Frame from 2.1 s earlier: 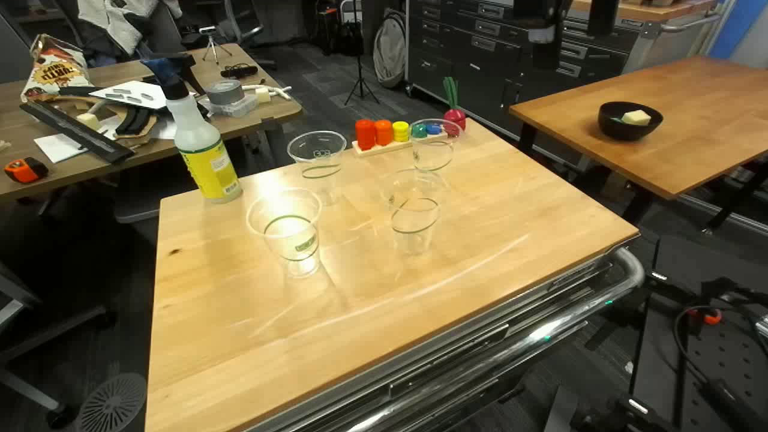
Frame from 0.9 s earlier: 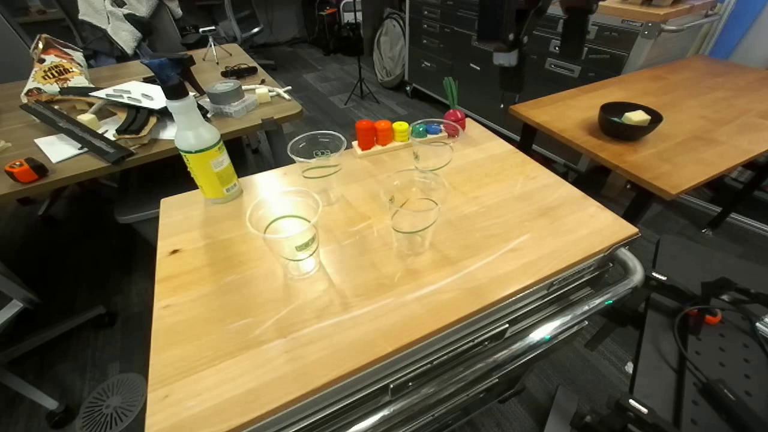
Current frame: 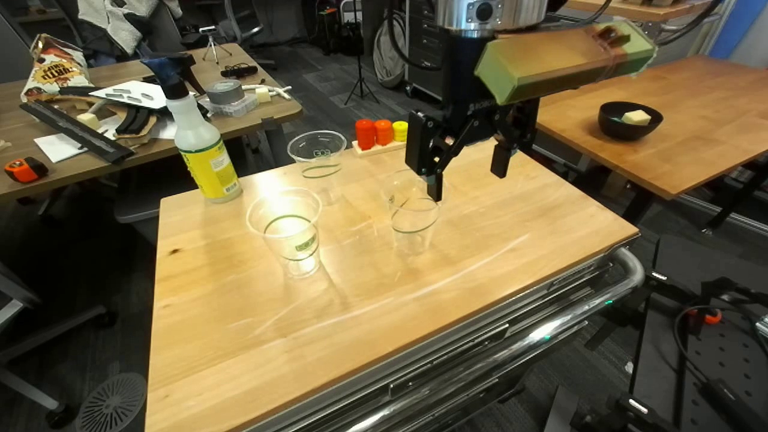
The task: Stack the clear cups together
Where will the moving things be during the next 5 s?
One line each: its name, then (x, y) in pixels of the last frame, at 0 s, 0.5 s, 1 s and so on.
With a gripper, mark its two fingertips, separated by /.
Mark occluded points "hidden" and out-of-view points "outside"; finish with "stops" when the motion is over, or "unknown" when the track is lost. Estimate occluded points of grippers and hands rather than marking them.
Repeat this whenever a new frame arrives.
clear plastic cup: (414, 212) (414, 212) (412, 212) (405, 212) (404, 170) (409, 88) (417, 78) (427, 104) (438, 129) (441, 141) (442, 149)
gripper: (495, 178)/(436, 200) (480, 181)/(423, 199) (450, 194)/(424, 200) (431, 195)/(427, 195) (421, 189)/(417, 189) (430, 85)/(426, 83) (479, 48)/(475, 46) (474, 89)/(471, 88) (469, 118)/(466, 118) (476, 140)/(454, 135) (491, 137)/(440, 126)

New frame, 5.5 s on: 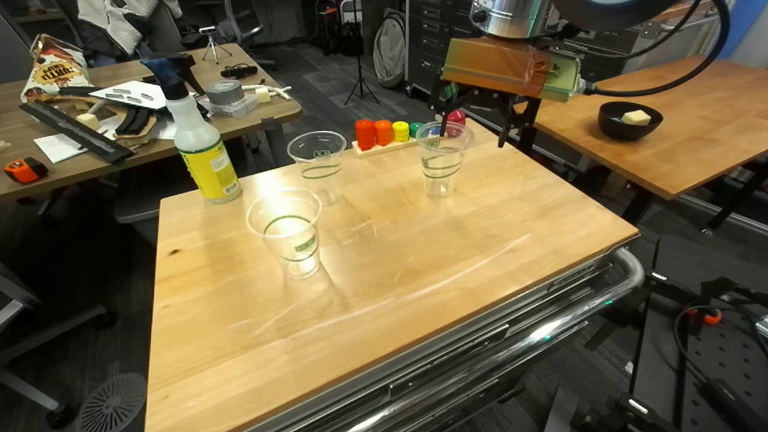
clear plastic cup: (443, 156) (442, 156) (436, 158) (428, 158) (393, 100) (337, 73) (310, 107) (311, 125) (312, 144) (320, 160) (322, 163)
clear plastic cup: (442, 160) (441, 160) (436, 162) (429, 163) (394, 107) (338, 79) (311, 113) (313, 131) (314, 150) (320, 163) (322, 166)
gripper: (497, 145)/(444, 135) (483, 160)/(448, 153) (461, 159)/(455, 158) (456, 164)/(452, 164) (434, 92)/(429, 91) (364, 50)/(359, 48) (328, 109)/(324, 108) (321, 122)/(317, 121) (334, 134)/(330, 134) (350, 137)/(325, 140) (373, 132)/(321, 139)

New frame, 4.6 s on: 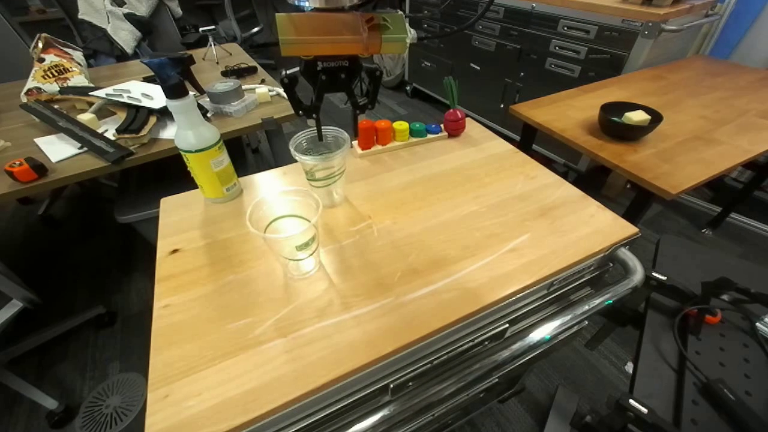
clear plastic cup: (322, 163) (322, 163) (322, 163) (320, 163) (320, 159) (289, 114) (252, 101) (278, 162) (293, 197) (304, 220) (316, 234)
clear plastic cup: (322, 166) (322, 166) (322, 166) (321, 166) (321, 163) (291, 120) (254, 108) (281, 169) (296, 204) (307, 226) (317, 237)
clear plastic cup: (323, 169) (323, 169) (323, 169) (322, 169) (323, 167) (294, 126) (257, 114) (283, 176) (299, 210) (310, 231) (318, 240)
clear plastic cup: (290, 234) (290, 234) (290, 234) (290, 234) (290, 234) (290, 234) (290, 234) (297, 237) (306, 243) (315, 246) (319, 245)
gripper: (354, 136)/(323, 139) (377, 134)/(324, 142) (375, 151)/(336, 158) (351, 152)/(341, 154) (347, 148)/(342, 149) (323, 104)/(317, 103) (283, 59)/(275, 57) (319, 143)/(312, 143) (332, 178)/(326, 178) (333, 193)/(324, 195) (344, 175)/(293, 183)

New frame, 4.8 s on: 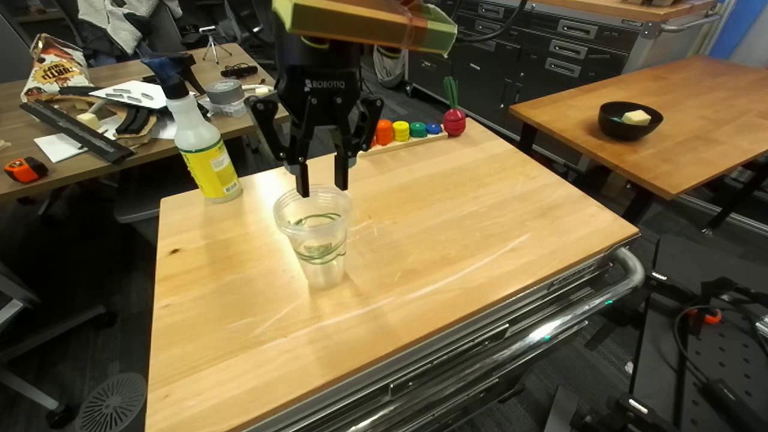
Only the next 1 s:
gripper: (339, 190)/(305, 196) (377, 128)/(308, 142) (449, 42)/(377, 56)

